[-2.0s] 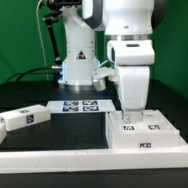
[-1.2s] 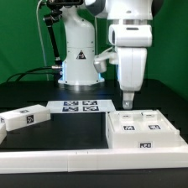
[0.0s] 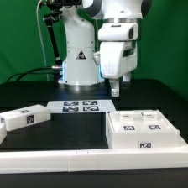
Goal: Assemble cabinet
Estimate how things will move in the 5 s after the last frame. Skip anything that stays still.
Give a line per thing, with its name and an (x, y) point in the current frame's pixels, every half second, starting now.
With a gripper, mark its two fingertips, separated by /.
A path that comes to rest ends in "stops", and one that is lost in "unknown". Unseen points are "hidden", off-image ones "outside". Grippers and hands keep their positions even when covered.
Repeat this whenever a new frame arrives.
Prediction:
gripper: (117, 96)/(125, 90) (113, 98)/(138, 94) (114, 98)/(144, 94) (112, 106)/(144, 104) (116, 120)/(149, 117) (117, 124)/(149, 120) (113, 127)/(146, 124) (108, 130)/(141, 126) (118, 129)/(140, 127) (126, 128)/(134, 128) (130, 127)/(130, 127)

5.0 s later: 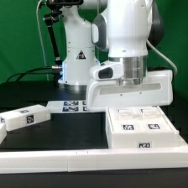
white cabinet body with doors: (141, 130) (141, 124) (139, 121) (138, 119) (139, 117) (140, 117) (140, 118) (140, 119) stops
gripper: (130, 127)/(130, 127) (129, 108)/(130, 108) (129, 100)/(129, 100) (130, 90)/(130, 90) (126, 82)/(126, 82) (131, 81)/(131, 81) (133, 73)/(133, 73) (130, 74)/(135, 73) (93, 81)/(127, 79) (68, 88)/(102, 85) (67, 89)/(100, 86)

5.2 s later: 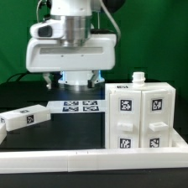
white rectangular cabinet top: (25, 117) (25, 117) (25, 117) (25, 117) (25, 117) (25, 117) (25, 117) (24, 118) (24, 118) (41, 107) (62, 95)
gripper: (52, 90)/(86, 88) (17, 94)/(51, 93) (21, 95)/(55, 94) (10, 97)/(37, 101) (11, 98)/(32, 104) (13, 102)/(30, 110) (18, 108)/(37, 116) (18, 111)/(32, 117) (17, 112)/(32, 117) (35, 102)/(51, 107) (64, 86)/(82, 89)

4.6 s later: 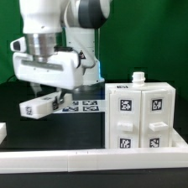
white rectangular cabinet top: (46, 105) (66, 93) (78, 85) (83, 71) (85, 66) (88, 62) (97, 61) (110, 60) (123, 61) (134, 62) (139, 67)
gripper: (41, 99)/(57, 103) (69, 83)/(87, 85) (71, 80)/(90, 83) (73, 68)/(95, 70) (75, 60)/(99, 62) (76, 53)/(105, 55) (81, 54)/(111, 56) (100, 51)/(131, 53) (110, 54)/(141, 56) (116, 55)/(148, 57) (123, 61)/(154, 62)

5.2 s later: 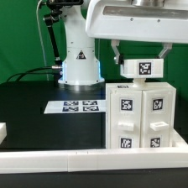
white cabinet body with doors: (140, 120) (134, 120) (133, 120) (133, 120) (134, 120) (136, 120) (138, 120) (136, 120) (138, 120) (141, 120) (145, 120)
white rectangular cabinet top: (142, 68) (135, 71) (135, 73) (135, 73) (135, 73) (139, 73) (141, 73) (137, 73) (137, 73) (138, 73) (143, 73)
gripper: (123, 64)/(154, 66) (116, 67)/(147, 69) (116, 68)/(147, 70) (110, 68)/(152, 70) (116, 64)/(162, 65) (118, 64)/(163, 65) (112, 70)/(157, 71) (118, 71)/(149, 72) (118, 71)/(150, 73) (125, 71)/(154, 73) (132, 72)/(153, 74)

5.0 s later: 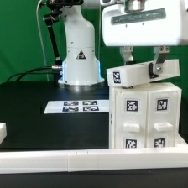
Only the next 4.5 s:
gripper: (132, 72)/(153, 74) (138, 71)/(147, 75) (145, 72)/(140, 76) (147, 67)/(144, 71) (151, 56)/(151, 56) (142, 58)/(160, 55) (133, 60)/(167, 54) (127, 60)/(174, 51) (128, 62)/(172, 54) (130, 62)/(165, 57)

